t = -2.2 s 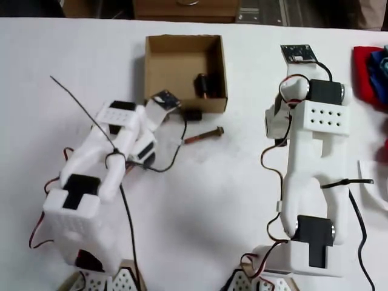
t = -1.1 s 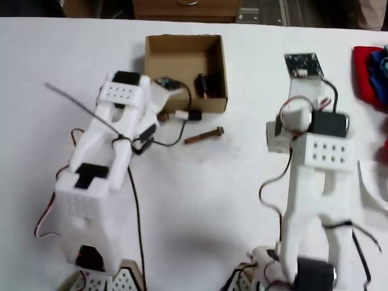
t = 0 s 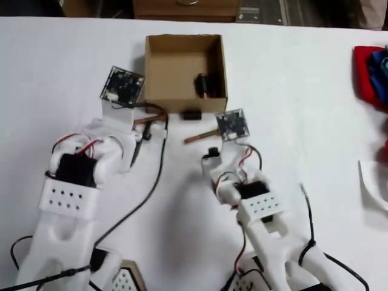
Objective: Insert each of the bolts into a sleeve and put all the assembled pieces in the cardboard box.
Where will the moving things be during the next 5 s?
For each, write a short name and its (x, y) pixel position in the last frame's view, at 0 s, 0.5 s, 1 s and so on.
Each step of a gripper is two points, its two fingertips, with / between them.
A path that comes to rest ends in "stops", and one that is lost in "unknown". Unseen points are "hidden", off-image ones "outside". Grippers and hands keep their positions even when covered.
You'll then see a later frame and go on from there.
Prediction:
copper bolt: hidden (154, 118) (168, 116) (186, 124) (191, 123) (195, 121) (195, 132) (196, 148) (214, 141) (235, 128) (213, 62)
black sleeve: (213, 153) (208, 149) (207, 148) (200, 148) (198, 147) (198, 147) hidden hidden hidden (235, 127) (213, 61)
left gripper: (129, 148)/(123, 145) (150, 119)/(143, 118) (168, 107)/(160, 108) (187, 112)/(178, 113) (193, 111)/(184, 111) (197, 110)/(188, 108) (197, 123)/(188, 121) (199, 142)/(186, 138) (155, 152)/(142, 148) (100, 159)/(88, 156) (107, 181)/(95, 178)
right gripper: (209, 157)/(218, 154) (203, 152)/(213, 149) (201, 150)/(212, 146) (195, 148)/(206, 145) (193, 148)/(204, 145) (193, 148)/(204, 145) (192, 148)/(203, 145) (192, 149)/(203, 146) (209, 139)/(220, 136) (229, 126)/(241, 124) (208, 62)/(218, 59)

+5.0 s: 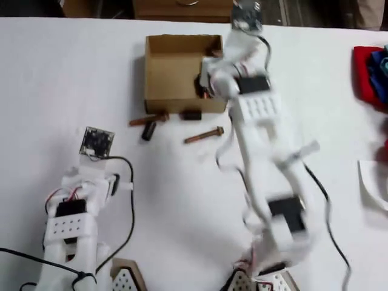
copper bolt: (213, 62) hidden (193, 69) (189, 74) (189, 82) hidden hidden hidden hidden (195, 86) (195, 86)
black sleeve: (213, 61) hidden hidden hidden hidden hidden hidden hidden hidden (194, 84) (194, 84)
left gripper: (107, 181)/(95, 178) (107, 182)/(95, 179) (107, 182)/(95, 179) (107, 182)/(95, 179) (107, 182)/(95, 179) (100, 180)/(87, 178) (93, 178)/(80, 177) (88, 177)/(75, 177) stops
right gripper: (208, 62)/(218, 59) (190, 65)/(199, 63) (189, 70)/(198, 67) (184, 75)/(194, 72) (184, 82)/(195, 79) (176, 88)/(188, 85) (168, 94)/(181, 91) (160, 105)/(173, 101) (150, 120)/(163, 119) (144, 130)/(158, 129) (144, 130)/(157, 129)

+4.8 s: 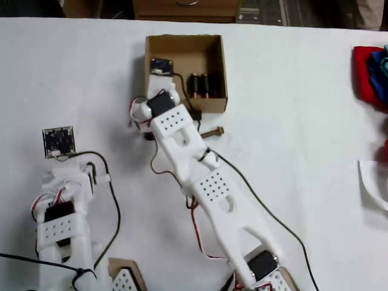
black sleeve: (150, 131) (150, 131) (150, 131) (155, 130) hidden (218, 130) hidden hidden (230, 172) hidden hidden
left gripper: (86, 175)/(73, 176) (86, 175)/(73, 176) (86, 175)/(73, 176) (86, 175)/(73, 176) (86, 175)/(73, 176) (86, 175)/(73, 176) (90, 178)/(78, 178) (91, 178)/(79, 178) (99, 171)/(87, 169) (116, 153)/(105, 146) (132, 135)/(126, 123)
right gripper: (144, 130)/(158, 129) (145, 130)/(156, 130) (145, 130)/(155, 130) (150, 129)/(160, 129) (178, 87)/(187, 84) (212, 130)/(222, 127) (222, 168)/(232, 165) (223, 170)/(233, 167) (224, 172)/(234, 169) (224, 175)/(234, 171) (226, 176)/(236, 172)

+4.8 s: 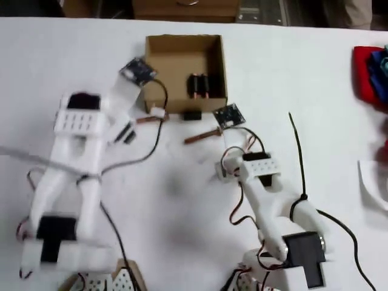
copper bolt: (150, 119) (150, 119) (150, 119) (151, 124) (159, 141) (170, 140) (178, 144) (178, 144) (178, 144) (178, 144) hidden
copper bolt: (204, 135) (204, 135) (204, 135) (204, 135) (205, 135) (210, 136) (218, 141) stops
left gripper: (129, 139)/(119, 129) (138, 129)/(137, 115) (141, 121)/(140, 110) (143, 126)/(142, 115) (148, 142)/(150, 128) (159, 140)/(161, 127) (168, 145)/(170, 131) (175, 151)/(178, 136) (181, 147)/(183, 138) (183, 148)/(185, 141) (175, 143)/(175, 136)
right gripper: (225, 176)/(235, 173) (229, 175)/(238, 172) (229, 175)/(238, 172) (229, 175)/(238, 172) (229, 174)/(238, 171) (230, 174)/(240, 171) (236, 171)/(246, 169) stops

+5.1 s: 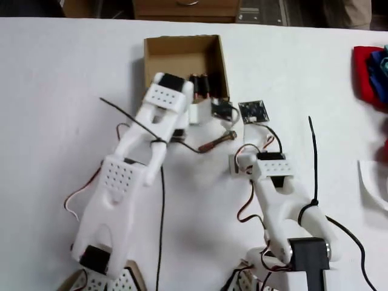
copper bolt: hidden (138, 138) hidden hidden (132, 105) (154, 88) (187, 87) (191, 92) (192, 96) (193, 99) (194, 109)
black sleeve: hidden hidden hidden (216, 137) (200, 121) (198, 122) (196, 123) (196, 123) (196, 123) hidden hidden
left gripper: (173, 142)/(173, 135) (150, 136)/(147, 130) (133, 144)/(128, 139) (130, 128)/(124, 126) (132, 98)/(124, 97) (152, 75)/(143, 76) (186, 73)/(177, 74) (191, 80)/(181, 79) (194, 84)/(184, 83) (195, 88)/(185, 86) (189, 88)/(175, 84)
right gripper: (237, 171)/(247, 169) (237, 171)/(247, 169) (238, 167)/(248, 165) (211, 141)/(221, 137) (194, 123)/(205, 119) (192, 122)/(204, 118) (189, 122)/(202, 118) (189, 122)/(202, 119) (189, 123)/(202, 120) stops

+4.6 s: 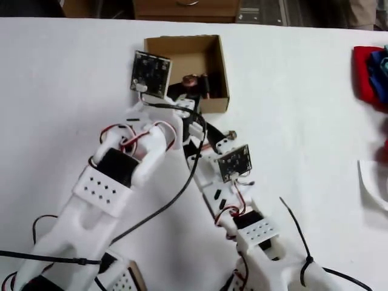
copper bolt: (193, 100) (194, 111) (196, 122) (199, 129) (207, 109) (201, 55) hidden (182, 76) hidden (185, 84) (185, 84)
black sleeve: hidden hidden hidden (198, 126) (206, 106) (199, 52) hidden (182, 72) hidden (185, 79) (185, 79)
left gripper: (196, 89)/(186, 87) (188, 87)/(173, 83) (180, 86)/(160, 80) (157, 94)/(134, 88) (92, 137)/(75, 135) (99, 169)/(86, 167) (100, 169)/(87, 168) (101, 169)/(88, 168) (101, 169)/(88, 168) (125, 166)/(114, 159) (145, 165)/(135, 154)
right gripper: (189, 126)/(202, 122) (189, 126)/(202, 122) (189, 126)/(201, 122) (192, 124)/(204, 121) (200, 106)/(212, 103) (192, 54)/(202, 51) (181, 62)/(191, 60) (177, 74)/(186, 71) (177, 76)/(190, 72) (211, 72)/(225, 71) (247, 82)/(261, 83)

